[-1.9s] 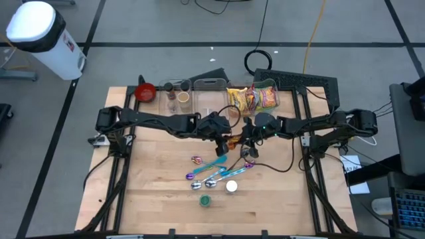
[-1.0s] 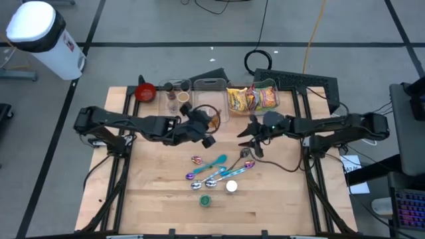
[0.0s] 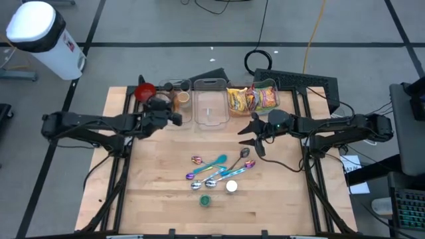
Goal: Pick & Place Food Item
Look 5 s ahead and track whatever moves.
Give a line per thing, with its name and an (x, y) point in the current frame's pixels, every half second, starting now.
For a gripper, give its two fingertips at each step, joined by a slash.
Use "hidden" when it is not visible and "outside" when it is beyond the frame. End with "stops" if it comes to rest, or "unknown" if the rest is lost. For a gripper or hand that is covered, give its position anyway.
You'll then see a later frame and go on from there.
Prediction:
orange sauce bottle: (173, 106) (180, 106) (186, 106) stops
robot's left gripper: (173, 102)/(173, 102) (185, 105)/(185, 105) (187, 106)/(187, 106) (189, 102)/(190, 102) (188, 99)/(188, 99) (187, 98)/(187, 98) (186, 98)/(188, 98) (186, 97)/(192, 99) (191, 101)/(199, 106) stops
robot's right gripper: (239, 142)/(238, 134) (239, 142)/(238, 134) (239, 142)/(238, 134) (239, 142)/(238, 134) (239, 142)/(238, 134) (239, 142)/(238, 134) (239, 142)/(238, 134) (239, 142)/(238, 134) (243, 156)/(241, 148) (252, 177)/(249, 166) (240, 190)/(235, 174)

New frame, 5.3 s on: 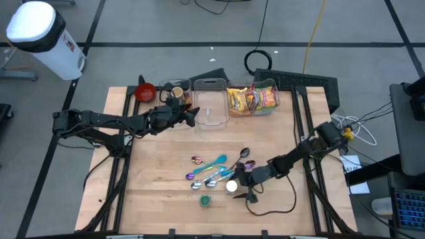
white-capped spice jar: (231, 187) (231, 187) (233, 175) (230, 154) (227, 148) (226, 151) (226, 151) (226, 150) (226, 150) (222, 147) (207, 135)
robot's left gripper: (192, 104)/(200, 108) (194, 109)/(202, 113) (195, 110)/(202, 114) (205, 111)/(210, 117) (220, 126)/(225, 136) (227, 138)/(229, 149) (229, 144)/(230, 156) (230, 142)/(231, 154) (230, 141)/(231, 153) (228, 141)/(229, 150) (209, 127)/(212, 136)
robot's right gripper: (233, 198)/(228, 182) (230, 195)/(226, 183) (231, 188)/(229, 180) (227, 157)/(226, 149) (224, 156)/(223, 148) (224, 158)/(223, 150) stops

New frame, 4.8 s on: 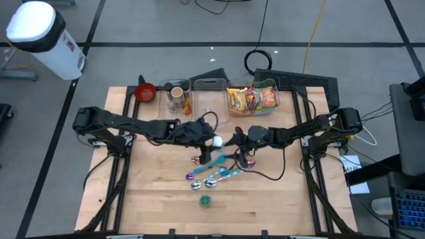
white-capped spice jar: (217, 145) (192, 121) (177, 110) (171, 107) (171, 107) (171, 108) (173, 109) stops
robot's left gripper: (219, 135)/(221, 145) (190, 111)/(195, 119) (172, 100)/(179, 105) (169, 101)/(176, 105) (166, 102)/(174, 105) (165, 102)/(177, 106) (173, 99)/(183, 105) (179, 108)/(182, 118) (184, 136)/(183, 151) (182, 163)/(178, 178) (183, 162)/(183, 177)
robot's right gripper: (224, 158)/(223, 148) (225, 159)/(224, 149) (225, 159)/(224, 149) (224, 159)/(223, 149) (224, 159)/(223, 149) (224, 159)/(223, 149) (224, 159)/(223, 149) (224, 159)/(223, 149) (225, 159)/(224, 149) (225, 159)/(224, 149) (227, 178)/(223, 167)

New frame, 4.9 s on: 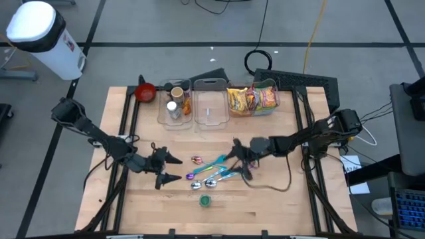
green-capped spice jar: (205, 200) (205, 200) (205, 200) (205, 200) (205, 200) (205, 200) (205, 200) (203, 194) (194, 165) (173, 120) (164, 108)
robot's left gripper: (183, 164)/(182, 178) (187, 168)/(188, 181) (202, 196)/(199, 212) (202, 190)/(200, 206) (199, 178)/(197, 196) (209, 190)/(205, 209) (211, 192)/(204, 209) (210, 194)/(207, 204) (198, 166)/(197, 178) (171, 108)/(175, 118) (159, 100)/(166, 106)
robot's right gripper: (225, 170)/(223, 159) (226, 181)/(222, 169) stops

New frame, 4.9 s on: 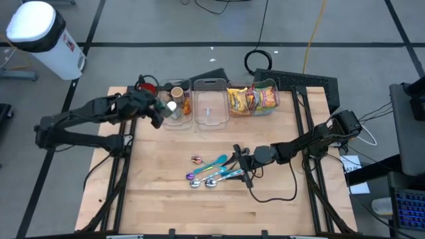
green-capped spice jar: (163, 109) (169, 107) (167, 114) (167, 114) (167, 114) (169, 115) (170, 115) stops
dark metal spoon: (238, 160) (238, 160) (238, 160) (238, 160) (238, 160) (238, 160) (238, 160) (238, 160) (238, 160) (237, 159) (232, 150)
robot's left gripper: (159, 101)/(166, 107) (163, 101)/(169, 106) (163, 105)/(169, 110) (167, 110)/(173, 114) (168, 111)/(177, 118) (169, 104)/(178, 114) (171, 121)/(174, 136) (174, 130)/(173, 147) stops
robot's right gripper: (225, 179)/(222, 167) (225, 178)/(222, 166) (225, 178)/(222, 166) (225, 178)/(222, 166) (225, 178)/(222, 166) (229, 177)/(225, 165) (246, 154)/(249, 145) (247, 150)/(251, 144) (244, 153)/(246, 148) (244, 150)/(245, 150) (243, 140)/(243, 140)

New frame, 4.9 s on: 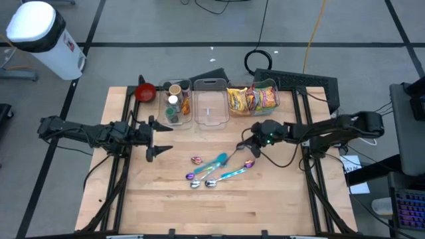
dark metal spoon: (233, 154) (228, 132) (221, 113) (214, 110) (208, 114) (203, 109) stops
robot's right gripper: (243, 143)/(243, 143) (245, 124)/(245, 124) (235, 100)/(235, 100) (221, 101)/(221, 101) (217, 103)/(217, 103) (216, 103)/(217, 96) (228, 126)/(229, 116) (253, 158)/(255, 149) (256, 163)/(259, 157) (254, 164)/(256, 159) (251, 165)/(253, 161)

